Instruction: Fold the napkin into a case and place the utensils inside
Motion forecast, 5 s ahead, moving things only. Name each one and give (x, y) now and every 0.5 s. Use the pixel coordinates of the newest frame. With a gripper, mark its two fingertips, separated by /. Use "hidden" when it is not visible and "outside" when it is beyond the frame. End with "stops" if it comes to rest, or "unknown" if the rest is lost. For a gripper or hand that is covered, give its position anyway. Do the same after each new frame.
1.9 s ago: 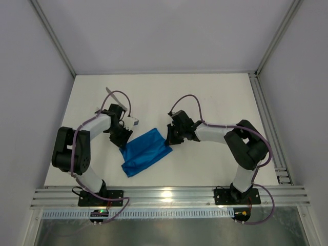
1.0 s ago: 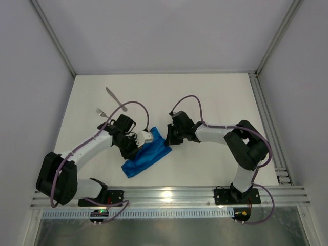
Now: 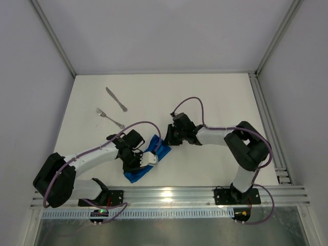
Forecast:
blue cloth napkin: (148, 159) (148, 159) (148, 161) (150, 164) (150, 164) (151, 165) stops
robot's left gripper: (135, 173)/(135, 173) (134, 174)/(134, 174) (134, 173)/(134, 173) (134, 174)/(134, 174) (133, 173)/(133, 173) (133, 173)/(133, 173) (134, 173)/(134, 173) (134, 173)/(134, 173) (135, 173)/(135, 173) (135, 174)/(135, 175) (140, 157)/(139, 164)
robot's right gripper: (163, 144)/(164, 144) (161, 132)/(168, 131) (154, 138)/(157, 137) (167, 148)/(167, 148) (167, 145)/(171, 144) (169, 150)/(169, 150) (175, 156)/(175, 156) (174, 158)/(178, 155) (165, 152)/(170, 148) (161, 161)/(162, 161) (162, 159)/(163, 159)

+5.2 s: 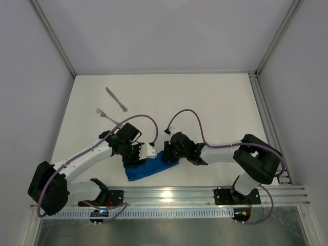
blue cloth napkin: (152, 166) (152, 166) (154, 165) (155, 162) (155, 159) (155, 158) (156, 157) (156, 157) (156, 155) (155, 151) (155, 148)
robot's left gripper: (136, 159)/(136, 167) (137, 160)/(136, 173) (141, 163)/(139, 174) (143, 167)/(143, 168) (145, 160)/(145, 169) (149, 162)/(149, 173) (153, 167)/(152, 172) (152, 165)/(152, 165) (152, 158)/(152, 158) stops
robot's right gripper: (162, 159)/(162, 159) (161, 158)/(162, 158) (162, 157)/(163, 157) (164, 154)/(165, 154) (164, 148)/(165, 148) (162, 147)/(163, 146) (162, 147)/(163, 146) (162, 146)/(163, 146) (160, 146)/(164, 145) (166, 143)/(171, 141) (167, 142)/(174, 144)

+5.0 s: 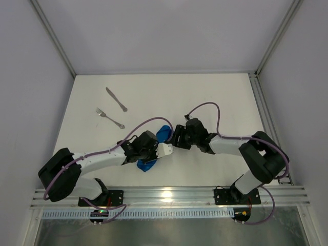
blue cloth napkin: (155, 148) (155, 143) (155, 137) (155, 137) (155, 136) (155, 136) (155, 135) (155, 135) (154, 135) (152, 132) (151, 130)
robot's left gripper: (152, 155)/(152, 155) (153, 149)/(153, 149) (153, 144)/(153, 144) (154, 142)/(154, 142) (154, 143)/(154, 143) (153, 143)/(153, 144) (153, 138)/(156, 144) (145, 138)/(149, 146) (147, 144)/(147, 144) (147, 141)/(147, 141) (147, 138)/(147, 138)
robot's right gripper: (168, 143)/(175, 145) (164, 130)/(167, 131) (166, 137)/(168, 138) (156, 147)/(156, 147) (153, 148)/(153, 148) (151, 147)/(151, 147) (150, 146)/(150, 146) (150, 146)/(150, 146) (150, 145)/(150, 145) (148, 142)/(148, 142) (147, 139)/(147, 139)

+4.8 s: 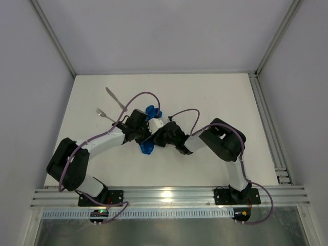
robot's left gripper: (146, 139)/(146, 139) (145, 142)/(145, 142) (146, 142)/(146, 143) (146, 142)/(146, 143) (146, 142)/(146, 143) (148, 143)/(150, 149) (150, 147)/(150, 149) (149, 147)/(151, 152) (145, 149)/(148, 157) (144, 152)/(144, 152) (142, 151)/(144, 160)
robot's right gripper: (147, 140)/(147, 140) (152, 143)/(153, 143) (157, 140)/(158, 141) (152, 138)/(155, 140) (152, 138)/(152, 139) (155, 142)/(155, 142) (156, 143)/(156, 143) (157, 143)/(157, 143) (157, 143)/(157, 143) (156, 144)/(156, 144) (154, 142)/(154, 142)

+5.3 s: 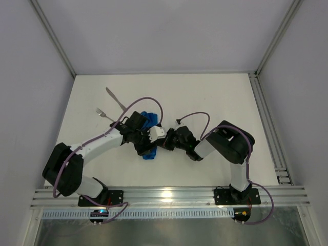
robot's left gripper: (147, 145)/(149, 153) (145, 148)/(146, 149) (146, 147)/(146, 147) (146, 146)/(146, 147) (148, 146)/(150, 152) (145, 143)/(148, 147) (141, 134)/(145, 139) (134, 116)/(142, 122) (137, 116)/(142, 119) (143, 119)/(144, 119) (145, 119)/(146, 119)
robot's right gripper: (154, 142)/(154, 142) (154, 142)/(154, 142) (156, 140)/(158, 141) (152, 143)/(152, 144) (152, 144)/(152, 144) (153, 144)/(153, 144) (153, 145)/(154, 145) (155, 146)/(155, 146) (157, 146)/(157, 146) (159, 144)/(159, 145) (158, 131)/(161, 130)

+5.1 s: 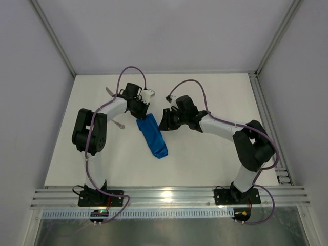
blue cloth napkin: (152, 136) (153, 137) (153, 138) (153, 139) (154, 139) (153, 140) (151, 140) (152, 141) (174, 139) (202, 138) (194, 138)
robot's left gripper: (145, 119)/(146, 119) (145, 120)/(146, 120) (148, 121)/(148, 121) (148, 121)/(148, 121) (148, 121)/(149, 121) (149, 121)/(149, 122) (150, 122)/(150, 122) (149, 119)/(153, 121) (128, 103)/(134, 106) (113, 105)/(119, 107) (108, 106)/(115, 107)
robot's right gripper: (158, 129)/(162, 129) (153, 119)/(156, 120) (151, 122)/(151, 122) (150, 121)/(155, 121) (154, 129)/(161, 129) (153, 133)/(159, 133) (152, 134)/(155, 134) (155, 134)/(155, 134) (175, 132)/(175, 132) (207, 127)/(207, 126) (190, 135)/(190, 135)

